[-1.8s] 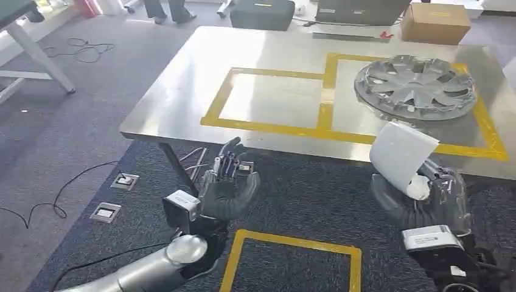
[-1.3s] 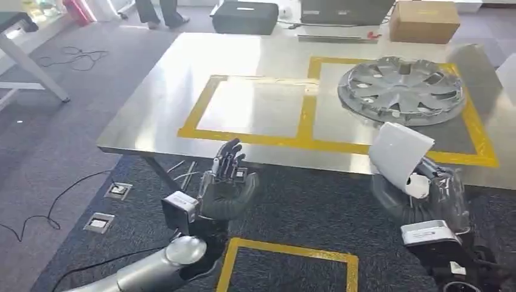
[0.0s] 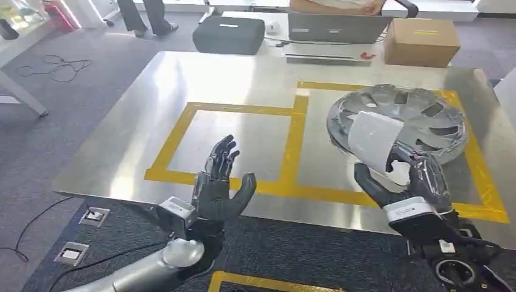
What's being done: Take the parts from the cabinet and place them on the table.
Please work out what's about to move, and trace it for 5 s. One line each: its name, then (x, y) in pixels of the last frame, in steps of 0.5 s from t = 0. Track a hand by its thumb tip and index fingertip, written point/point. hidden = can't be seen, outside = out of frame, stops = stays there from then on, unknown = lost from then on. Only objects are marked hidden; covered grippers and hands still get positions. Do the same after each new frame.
white curved plastic cover: (377, 145) (360, 140) (341, 138) (330, 142) (323, 145) (317, 147) (316, 146) (317, 146) (317, 146) (314, 144) (312, 140)
left robot hand: (250, 176)/(231, 137) (250, 177)/(223, 129) (239, 177)/(209, 127) (234, 173)/(204, 124) (231, 173)/(202, 124) (229, 172)/(201, 124) (228, 172)/(199, 125) (229, 171)/(199, 125) (230, 170)/(199, 124) (230, 169)/(199, 122) (231, 167)/(201, 120)
right robot hand: (360, 167)/(387, 153) (343, 159)/(374, 153) (331, 159)/(356, 156) (321, 163)/(346, 161) (315, 166)/(340, 164) (310, 168)/(335, 167) (309, 168)/(334, 166) (310, 167)/(334, 165) (310, 167)/(334, 164) (307, 164)/(327, 158) (305, 155)/(321, 145)

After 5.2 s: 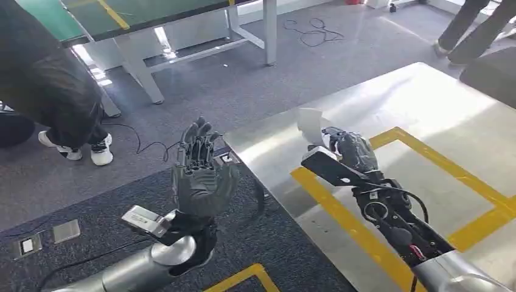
white curved plastic cover: (318, 136) (359, 125) (405, 137) (417, 145) (429, 153) (435, 153) (434, 151) (435, 153) (437, 154) stops
right robot hand: (313, 149)/(327, 137) (343, 141)/(355, 131) (385, 147)/(394, 137) (390, 152)/(397, 142) (394, 156)/(400, 146) (398, 156)/(403, 146) (394, 155)/(401, 144) (397, 156)/(403, 145) (400, 157)/(406, 146) (404, 157)/(409, 146) (407, 157)/(413, 145)

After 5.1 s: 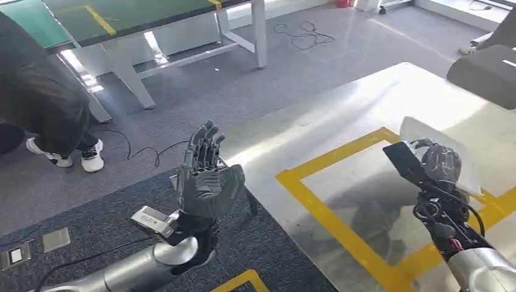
white curved plastic cover: (440, 155) (440, 154) (432, 158) (420, 165) (407, 173) (409, 171) (411, 170) (411, 168) (411, 169) (431, 183) (453, 202)
left robot hand: (237, 167)/(210, 123) (238, 169)/(211, 124) (238, 169)/(211, 125) (238, 169)/(211, 125) (237, 169)/(210, 125) (230, 172)/(210, 129) (223, 175)/(211, 132) (217, 179)/(212, 136) (212, 184)/(214, 138) (215, 186)/(217, 138) (210, 187)/(211, 140)
right robot hand: (408, 156)/(414, 145) (413, 157)/(419, 146) (417, 158)/(427, 142) (419, 159)/(437, 135) (421, 160)/(446, 127) (426, 162)/(451, 123) (432, 164)/(456, 119) (435, 172)/(454, 119) (434, 188)/(446, 124) (437, 194)/(447, 128) (432, 194)/(441, 126)

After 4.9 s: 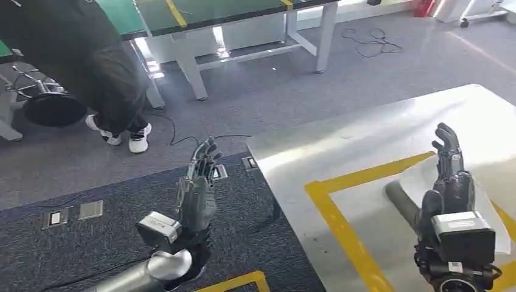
white curved plastic cover: (447, 198) (474, 219) (496, 236) hidden hidden hidden hidden hidden hidden hidden hidden
right robot hand: (432, 194)/(441, 126) (430, 194)/(439, 127) (430, 195)/(438, 128) (434, 195)/(443, 127) (431, 195)/(440, 125) (432, 196)/(441, 126) (428, 198)/(434, 126) (424, 199)/(427, 126) (427, 201)/(427, 127) (430, 202)/(431, 129) (424, 203)/(427, 131)

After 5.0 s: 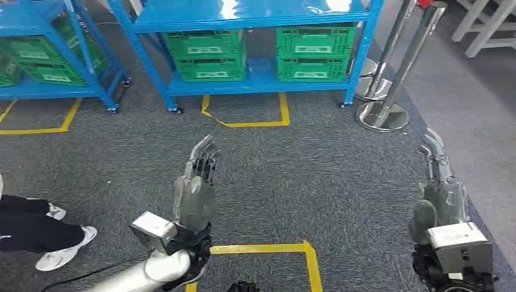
right robot hand: (424, 203)/(427, 131) (427, 205)/(428, 129) (421, 202)/(421, 129) (424, 203)/(425, 130) (420, 203)/(421, 130) (412, 203)/(414, 131) (407, 203)/(406, 132) (399, 201)/(394, 132) stops

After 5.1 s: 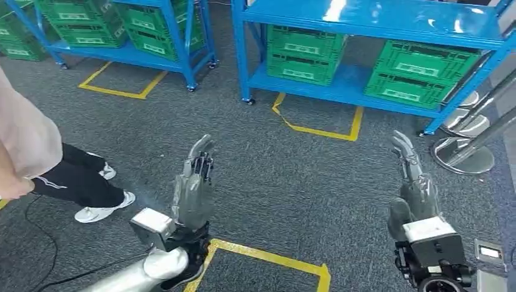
left robot hand: (206, 188)/(209, 136) (202, 187)/(205, 136) (207, 186)/(210, 136) (205, 187)/(207, 136) (203, 188)/(204, 136) (204, 187)/(207, 136) (203, 187)/(205, 136) (203, 186)/(205, 136) (200, 186)/(201, 136) stops
right robot hand: (398, 202)/(396, 132) (394, 202)/(392, 133) (396, 205)/(394, 135) (393, 203)/(390, 135) (389, 200)/(385, 136) (395, 201)/(393, 136) (393, 198)/(391, 134) (395, 198)/(396, 134) (391, 197)/(390, 133) (386, 196)/(385, 132) (387, 197)/(386, 132)

